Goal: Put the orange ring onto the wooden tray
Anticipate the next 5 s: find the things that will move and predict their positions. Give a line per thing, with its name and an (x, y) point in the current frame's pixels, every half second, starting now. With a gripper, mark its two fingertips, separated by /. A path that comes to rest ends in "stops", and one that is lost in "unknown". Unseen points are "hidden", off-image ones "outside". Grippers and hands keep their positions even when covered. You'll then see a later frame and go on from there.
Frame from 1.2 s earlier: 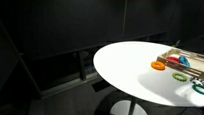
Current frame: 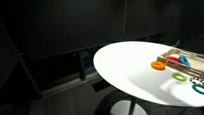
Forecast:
gripper: outside outside (203, 12)/(186, 12) (181, 22)/(166, 22) (177, 34)/(163, 35) (177, 35)/(163, 36) (173, 41)/(160, 42) (165, 51)/(153, 52) (163, 58)/(151, 59) (160, 61)/(149, 63) (159, 63)/(148, 65)

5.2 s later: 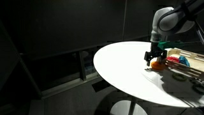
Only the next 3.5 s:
orange ring: (158, 65) (158, 66) (156, 63) (164, 52) (172, 48) (178, 51) (179, 55) (179, 56)
gripper: (159, 64)/(148, 66) (155, 66)/(150, 67) (153, 62)/(152, 62) (161, 51)/(159, 51) (169, 46)/(167, 46) (175, 50)/(174, 50) (180, 54)/(173, 54) (183, 49)/(169, 49)

